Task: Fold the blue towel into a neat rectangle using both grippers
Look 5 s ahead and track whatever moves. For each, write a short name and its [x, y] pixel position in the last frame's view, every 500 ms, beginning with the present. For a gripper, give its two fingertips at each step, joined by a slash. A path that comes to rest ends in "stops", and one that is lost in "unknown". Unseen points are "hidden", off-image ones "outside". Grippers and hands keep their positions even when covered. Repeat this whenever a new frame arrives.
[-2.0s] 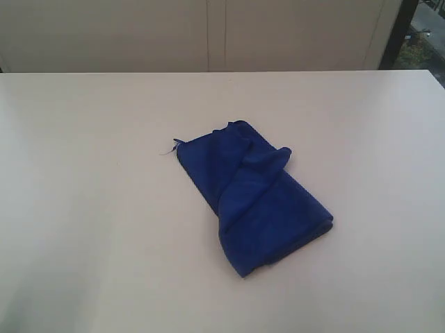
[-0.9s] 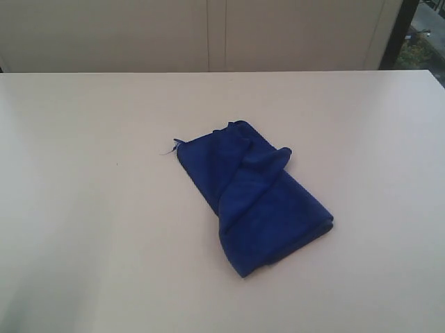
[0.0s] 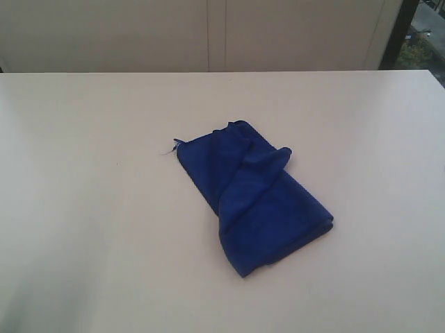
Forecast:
robot's left gripper: outside outside outside outside outside outside outside outside outside outside outside/[2, 189]
robot's right gripper: outside [349, 144]/[350, 144] [257, 127]/[257, 127] [242, 136]/[255, 142] [238, 143]/[250, 150] [244, 140]/[245, 140] [274, 126]/[274, 126] stops

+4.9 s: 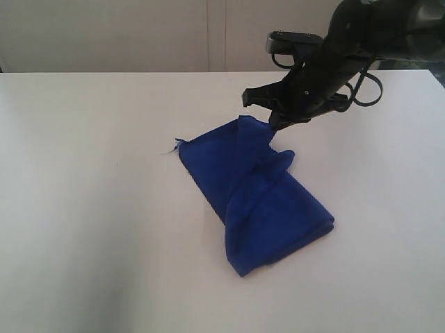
blue towel: [253, 194] [254, 192] [259, 189] [258, 186] [252, 172] [243, 169] [227, 193] [223, 224] [227, 223] [227, 207] [226, 189]
robot's left gripper: outside [143, 142]/[145, 141] [184, 141]/[206, 139] [194, 141]/[196, 141] [178, 118]/[180, 118] [111, 78]/[114, 78] outside [38, 118]/[42, 119] [73, 140]/[77, 140] [58, 126]/[61, 125] [68, 126]/[71, 126]
robot's right gripper: [272, 126]/[273, 126] [283, 123]/[284, 123] [292, 121]/[293, 121] [292, 121]/[293, 121] [315, 105]/[316, 105] [384, 64]/[385, 64] outside [427, 86]/[428, 86] [380, 130]/[380, 130] [391, 106]/[392, 106] [379, 123]/[380, 123]

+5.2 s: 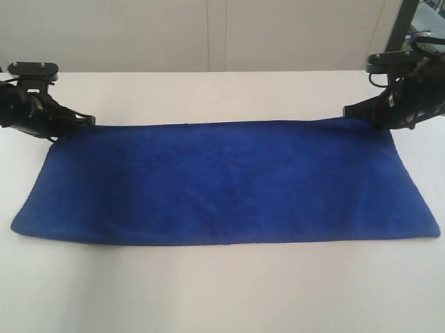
robot's left gripper: [63, 127]/[76, 126] [27, 100]/[63, 101] [57, 139]/[59, 139] [79, 164]/[81, 164] [80, 163]/[83, 163] [77, 158]/[80, 157] [44, 146]/[47, 146] [15, 190]/[18, 190] outside/[4, 207] outside/[25, 208] [28, 217]/[47, 211]
robot's right gripper: [372, 123]/[387, 122] [403, 102]/[429, 102] [385, 110]/[385, 110] [364, 122]/[364, 122] [374, 125]/[374, 125] [395, 90]/[395, 90] [417, 111]/[417, 111] [417, 187]/[418, 187] [411, 201]/[411, 201] [410, 199]/[410, 199] [409, 196]/[409, 196]

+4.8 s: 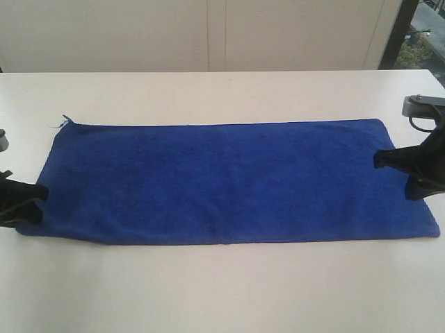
blue towel: [226, 182] [226, 182] [226, 182] [230, 182] [234, 181] [236, 181] stops
robot's left gripper: [14, 225]/[42, 217] [50, 189]/[52, 188] [4, 222]/[29, 221] [22, 225]/[31, 223] [52, 174]/[55, 173] [51, 185]/[68, 172] [54, 184]/[78, 165] [56, 170]/[80, 155] [73, 181]/[94, 167] [73, 187]/[94, 176] [94, 184]/[96, 182]

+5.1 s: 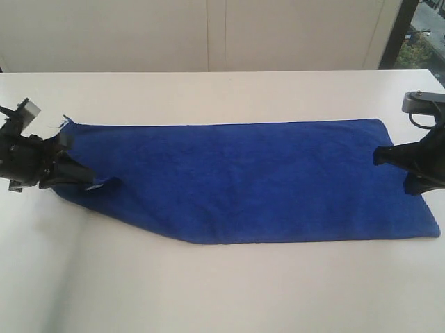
blue towel: [239, 181] [231, 182] [226, 185] [225, 185] [224, 186] [224, 186] [223, 186] [223, 186] [220, 187] stops
robot's left gripper: [94, 183]/[96, 181] [41, 216]/[43, 214] [24, 234]/[26, 233] [3, 249]/[29, 235] outside/[8, 219] [31, 232]/[33, 232] [22, 249]/[24, 249] [21, 253]/[23, 253] [16, 255]/[18, 255] [18, 239]/[20, 239] outside
robot's right gripper: [409, 191]/[409, 191] [409, 191]/[409, 191] [408, 191]/[408, 191] [408, 191]/[408, 191] [408, 187]/[408, 187] [405, 182]/[405, 182] [404, 183]/[404, 183] [404, 183]/[404, 183] [404, 182]/[404, 182] [404, 179]/[404, 179] [400, 145]/[401, 145]

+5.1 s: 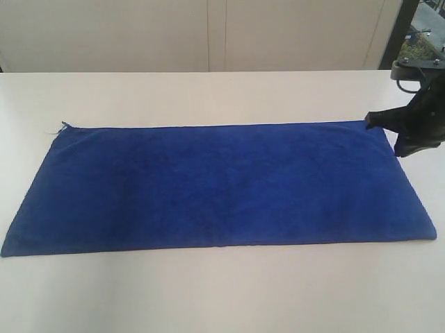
blue towel: [219, 187] [220, 188] [223, 189] [229, 190] [232, 190] [233, 190] [234, 190] [234, 190] [244, 187] [255, 184] [259, 180]
robot's right gripper: [399, 152]/[399, 152] [389, 177]/[389, 177] [404, 187]/[404, 187] [413, 193]/[413, 193] [424, 153]/[424, 153] [415, 168]/[422, 169] [404, 177]/[428, 179] [410, 183]/[416, 184] [441, 175]/[443, 175] outside [370, 64]/[371, 64]

